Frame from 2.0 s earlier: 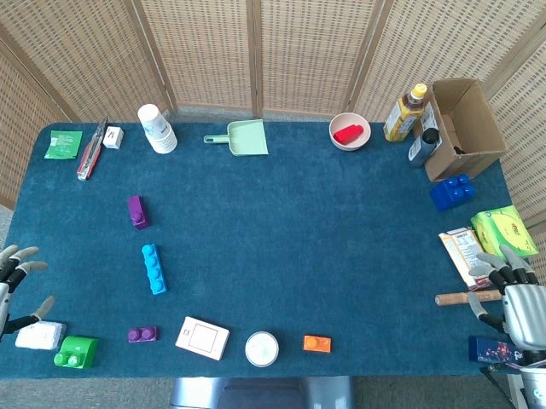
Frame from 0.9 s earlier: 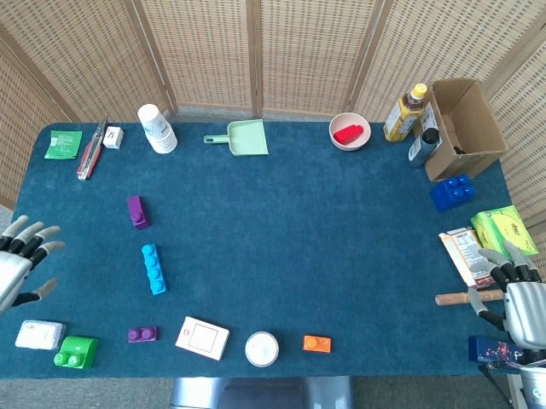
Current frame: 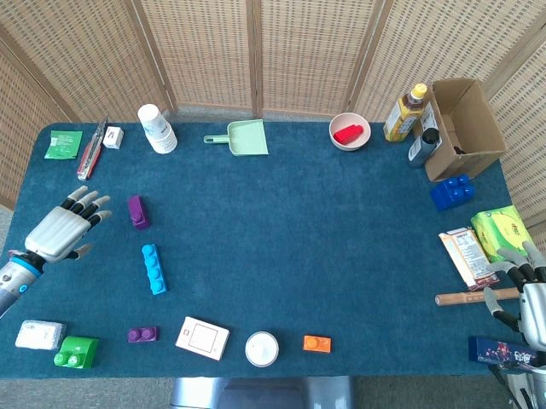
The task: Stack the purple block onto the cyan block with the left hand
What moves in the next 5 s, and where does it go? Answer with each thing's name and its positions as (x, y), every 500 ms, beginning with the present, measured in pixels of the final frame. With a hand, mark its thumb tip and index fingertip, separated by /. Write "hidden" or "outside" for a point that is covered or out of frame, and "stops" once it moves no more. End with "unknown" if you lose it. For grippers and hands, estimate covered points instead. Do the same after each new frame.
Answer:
purple block: (138, 212) (138, 212) (138, 212) (138, 212) (139, 213) (138, 215) (139, 236) (143, 255) (145, 261) stops
left robot hand: (91, 246)/(111, 213) (108, 232)/(127, 200) (123, 227)/(142, 198) (131, 225)/(149, 200) (131, 226)/(149, 204) (131, 228)/(148, 208) (131, 248)/(151, 228) (135, 267)/(157, 248) (137, 273)/(160, 255) (138, 276)/(161, 260) (139, 277)/(162, 262)
right robot hand: (486, 289)/(486, 268) (498, 289)/(499, 268) (509, 291)/(511, 269) (519, 294)/(521, 271) (520, 295)/(523, 273) (514, 293)/(515, 271) (498, 287)/(499, 265) stops

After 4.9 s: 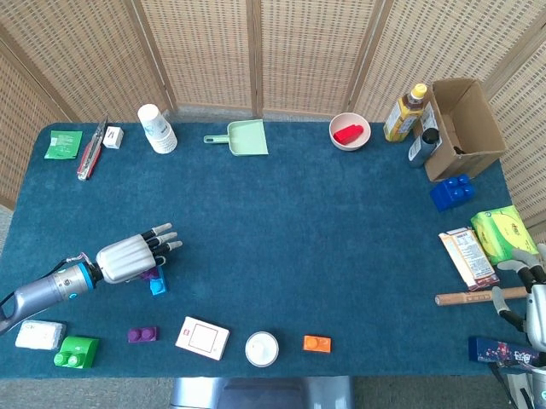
left robot hand: (138, 277)/(162, 262) (140, 276)/(162, 261) (142, 276)/(164, 260) (143, 275)/(173, 254) (137, 269)/(168, 245) (135, 262)/(158, 241) (136, 260)/(157, 242) (136, 260)/(157, 242) (136, 258)/(153, 240) (138, 257)/(159, 231) (146, 263)/(164, 227)
right robot hand: (495, 288)/(497, 266) (497, 289)/(500, 268) (503, 291)/(506, 269) (507, 292)/(509, 270) (508, 293)/(511, 270) (513, 296)/(517, 272) stops

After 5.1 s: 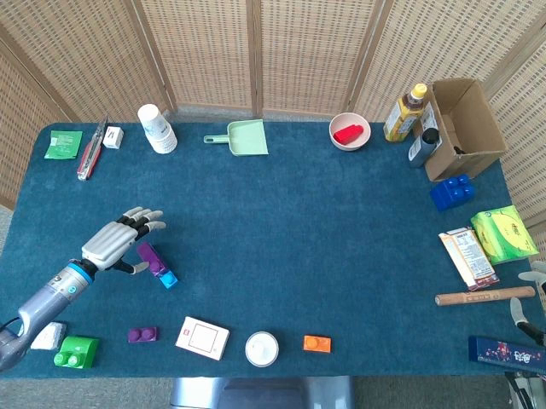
purple block: (153, 259) (160, 268) stops
long cyan block: (158, 266) (165, 274) stops
left robot hand: (148, 264)/(165, 226) (168, 267)/(174, 224) (174, 266)/(179, 223) (183, 268)/(187, 228) (189, 268)/(193, 230) (195, 276)/(201, 235) (194, 283)/(200, 242) (195, 281)/(200, 240) (184, 263)/(188, 219) (165, 254)/(167, 207) (148, 252)/(147, 203)
right robot hand: (514, 298)/(519, 276) (517, 299)/(522, 277) (521, 300)/(525, 278) (526, 302)/(531, 280) (530, 303)/(537, 281) (531, 304)/(539, 282) (537, 307)/(544, 285) (540, 308)/(544, 285) (538, 304)/(544, 282) (527, 299)/(533, 276) (521, 295)/(525, 272)

